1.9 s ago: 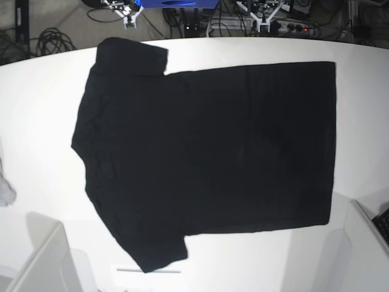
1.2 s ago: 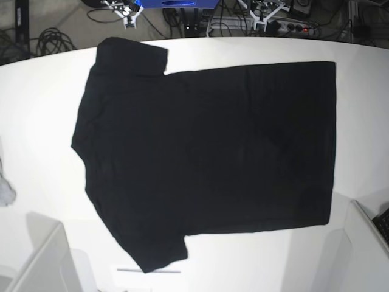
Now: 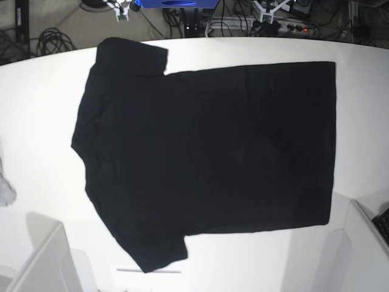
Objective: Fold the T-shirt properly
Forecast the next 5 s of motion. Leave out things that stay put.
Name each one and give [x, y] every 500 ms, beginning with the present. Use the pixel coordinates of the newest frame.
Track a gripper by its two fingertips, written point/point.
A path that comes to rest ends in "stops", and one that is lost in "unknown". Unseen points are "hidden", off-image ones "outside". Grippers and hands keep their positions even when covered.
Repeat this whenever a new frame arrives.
robot's left gripper: [264, 5]/[264, 5] [276, 6]/[276, 5] [275, 12]/[275, 11] [290, 35]/[290, 35] [313, 51]/[298, 51] [339, 53]/[323, 56] [345, 52]/[328, 56] [341, 58]/[326, 64] [333, 69]/[318, 75] [323, 74]/[322, 75] [330, 67]/[330, 67]
robot's right gripper: outside outside [82, 7]/[82, 7] [64, 46]/[64, 46] [86, 78]/[72, 73] [88, 77]/[75, 72] [106, 77]/[93, 73] [102, 69]/[101, 69] [101, 69]/[101, 69] [101, 69]/[101, 69] [97, 60]/[96, 60]

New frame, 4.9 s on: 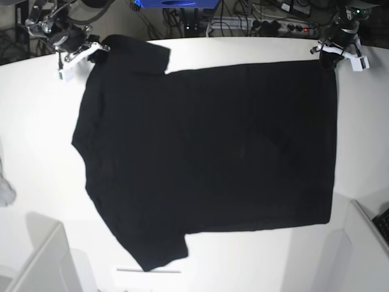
black T-shirt: [199, 148] [202, 135] [202, 139] [204, 151] [205, 162] [207, 164] [207, 166] stops
robot's left gripper: [327, 69]/[327, 69] [335, 70]/[334, 70] [329, 93]/[328, 93] [340, 103]/[340, 104] [342, 111]/[342, 112] [341, 120]/[341, 120] [342, 129]/[342, 129] [343, 133]/[342, 133] [343, 133]/[343, 134] [380, 130]/[354, 144] [359, 86]/[341, 103]
robot's right gripper: [100, 63]/[99, 63] [95, 64]/[95, 64] [94, 92]/[93, 92] [88, 118]/[88, 118] [94, 138]/[94, 138] [111, 148]/[110, 148] [112, 161]/[112, 160] [119, 173]/[119, 173] [122, 173]/[118, 172] [87, 173]/[78, 167] [84, 130]/[76, 122]

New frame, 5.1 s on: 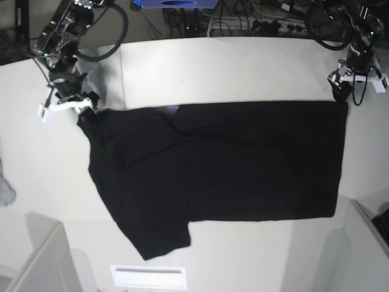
black T-shirt: [208, 168] [208, 168] [208, 168] [208, 168] [207, 166] [209, 150] [209, 130] [210, 119] stops
robot's left gripper: [356, 87]/[339, 104] [355, 103]/[339, 121] [355, 109]/[339, 128] [343, 118]/[333, 128] [335, 120]/[334, 120] [339, 101]/[338, 101] [342, 82]/[341, 83] [342, 73]/[340, 73] [342, 70]/[340, 71] [369, 61]/[344, 73] [381, 86]/[367, 93]
robot's right gripper: [89, 125]/[82, 117] [92, 127]/[84, 116] [92, 131]/[84, 120] [91, 134]/[83, 123] [85, 125]/[84, 124] [83, 111]/[82, 110] [81, 89]/[80, 88] [85, 75]/[84, 74] [87, 73]/[86, 72] [76, 67]/[68, 57] [75, 121]/[64, 114]

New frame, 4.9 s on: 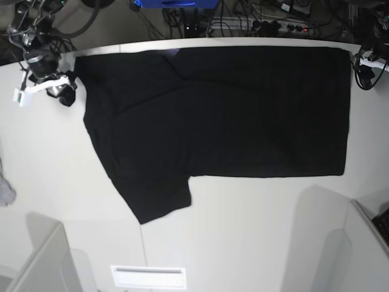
robot's left gripper: [387, 79]/[364, 89] [374, 97]/[373, 97] [374, 98]/[374, 98] [374, 98]/[374, 98] [374, 97]/[374, 97] [379, 103]/[379, 103] [387, 127]/[367, 139] [374, 163]/[352, 172] [355, 172]/[334, 181] [343, 174]/[321, 180] [332, 175]/[331, 175]
robot's right gripper: [67, 109]/[57, 101] [93, 165]/[81, 159] [110, 195]/[98, 189] [114, 198]/[100, 193] [126, 202]/[109, 197] [123, 196]/[116, 194] [121, 194]/[120, 194] stops

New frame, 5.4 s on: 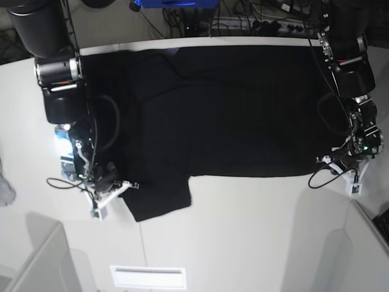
black T-shirt: [211, 117] [210, 115] [210, 112] [208, 104] [209, 97] [211, 92] [213, 87] [216, 84] [219, 82] [222, 80] [222, 80]
robot's left gripper: [333, 173]/[332, 173] [344, 162]/[343, 162] [341, 159]/[340, 159] [346, 141]/[344, 141] [349, 127]/[348, 127] [360, 125]/[359, 125] [360, 104]/[358, 104] [362, 89]/[361, 89] [364, 83]/[363, 82] [364, 80]/[363, 80] [376, 83]/[352, 77]
robot's right gripper: [121, 198]/[121, 197] [119, 199]/[119, 199] [106, 188]/[105, 188] [96, 177]/[95, 177] [97, 162]/[97, 162] [97, 149]/[97, 149] [93, 139]/[92, 139] [95, 123]/[95, 123] [92, 109]/[92, 109] [101, 94]/[101, 94] [90, 98]/[78, 94]

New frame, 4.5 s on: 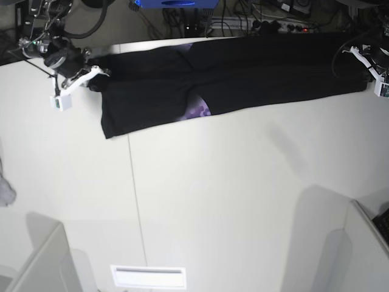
black T-shirt: [222, 80] [222, 80] [222, 80] [223, 89] [222, 103] [218, 112] stops
robot's left gripper: [364, 80]/[363, 80] [376, 83]/[352, 77] [357, 74]/[357, 74] [338, 75]/[338, 75] [330, 112]/[330, 112] [344, 140]/[344, 140] [324, 103]/[324, 103] [339, 103]/[339, 103] [365, 104]/[365, 104] outside/[369, 95] [361, 102]/[341, 110]
robot's right gripper: [101, 94]/[101, 94] [92, 98]/[80, 94] [118, 96]/[118, 96] [122, 103]/[122, 103] [108, 124]/[108, 124] [105, 134]/[105, 134] [107, 132]/[106, 131] [106, 131]/[106, 131] [106, 128]/[105, 128] [107, 125]/[107, 125] [107, 125]/[107, 125]

